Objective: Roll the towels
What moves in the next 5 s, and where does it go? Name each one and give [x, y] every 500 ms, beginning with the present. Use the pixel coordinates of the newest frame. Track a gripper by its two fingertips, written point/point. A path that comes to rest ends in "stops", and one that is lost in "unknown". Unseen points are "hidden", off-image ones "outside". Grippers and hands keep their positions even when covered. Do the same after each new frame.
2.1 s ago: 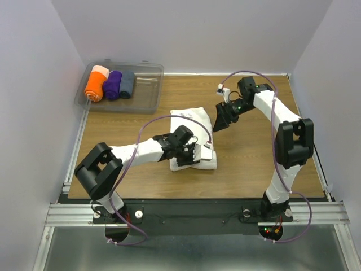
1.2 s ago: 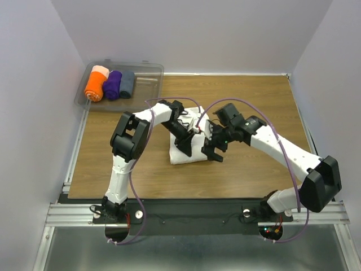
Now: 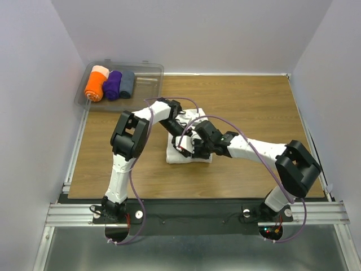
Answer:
white towel: [189, 138] [188, 143] [186, 148] [184, 152] [183, 152] [183, 150] [182, 146] stops
robot's left gripper: [188, 153]/[188, 156] [164, 128]/[166, 136] [148, 131]/[153, 148] [177, 153]/[174, 172] [181, 153]/[178, 171] [181, 159]/[180, 168] [180, 153]/[180, 161] [180, 150]/[180, 155] [180, 150]/[180, 153] [180, 150]/[181, 153] [177, 144]/[177, 151]
robot's right gripper: [195, 156]/[195, 153] [195, 163]/[195, 159] [192, 164]/[192, 161] [189, 165]/[190, 165] [190, 164]/[191, 165] [192, 157]/[195, 158] [209, 120]/[215, 119] [215, 134]/[222, 121] [195, 158]/[196, 138] [192, 157]/[191, 143] [189, 152]/[189, 149]

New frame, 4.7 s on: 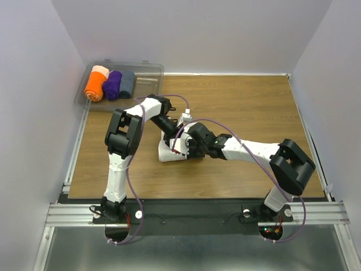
white towel: [182, 143] [179, 147] [177, 151] [176, 155] [176, 158] [176, 157] [177, 153] [177, 150] [176, 149] [176, 148] [174, 148]
robot's left gripper: [180, 149]/[180, 153] [164, 128]/[166, 138] [144, 128]/[151, 144] [161, 146]/[161, 166] [171, 149]/[168, 167] [173, 154]/[172, 165] [173, 149]/[173, 159] [174, 147]/[173, 154] [174, 147]/[173, 152] [173, 147]/[173, 152] [170, 145]/[170, 151]
robot's right gripper: [191, 151]/[191, 150] [189, 154]/[189, 151] [185, 156]/[185, 154] [185, 160]/[185, 159] [185, 162]/[186, 161] [187, 155]/[189, 152] [209, 122]/[214, 113] [198, 156]/[200, 138] [186, 158]/[187, 139] [186, 158]/[187, 140] [185, 151]/[185, 146]

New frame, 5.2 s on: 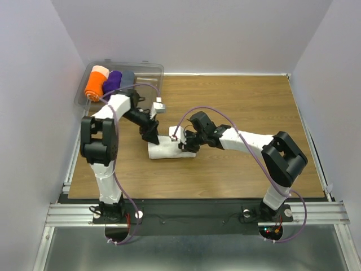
white towel: [172, 147] [172, 145] [171, 146] [169, 147] [169, 150] [170, 151] [172, 150] [172, 151] [170, 142] [156, 92] [147, 86]
robot's left gripper: [158, 135]/[159, 143] [150, 135]/[153, 153] [164, 142]/[163, 161] [173, 142]/[169, 160] [171, 146]/[168, 164] [174, 143]/[171, 160] [176, 144]/[174, 157] [174, 145]/[172, 158] [169, 135]/[174, 146] [142, 69]/[153, 73] [140, 83]/[150, 83]
robot's right gripper: [183, 150]/[183, 145] [182, 149]/[182, 144] [181, 149]/[181, 145] [180, 150]/[180, 148] [180, 152]/[180, 151] [182, 154]/[182, 153] [184, 154]/[184, 153] [189, 133]/[192, 128] [227, 103]/[232, 101] [229, 114]/[233, 112] [229, 117]/[233, 116]

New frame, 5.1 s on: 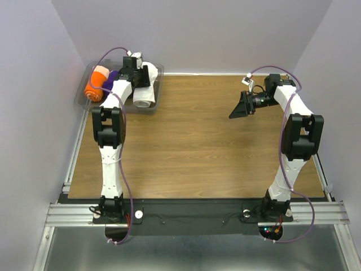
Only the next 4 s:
robot's left gripper: [140, 84]/[149, 83] [139, 81]/[149, 81] [141, 84]/[151, 85] [142, 88]/[152, 89] [144, 88]/[155, 89] [143, 85]/[157, 86] [138, 66]/[156, 68] [126, 58]/[147, 63] [131, 116]/[149, 123]
robot's right gripper: [229, 117]/[233, 116] [229, 117]/[233, 116] [229, 119]/[233, 117] [229, 121]/[232, 120] [229, 122]/[232, 121] [229, 122]/[232, 121] [229, 121]/[232, 120] [236, 113]/[243, 111] [241, 137]/[255, 137]

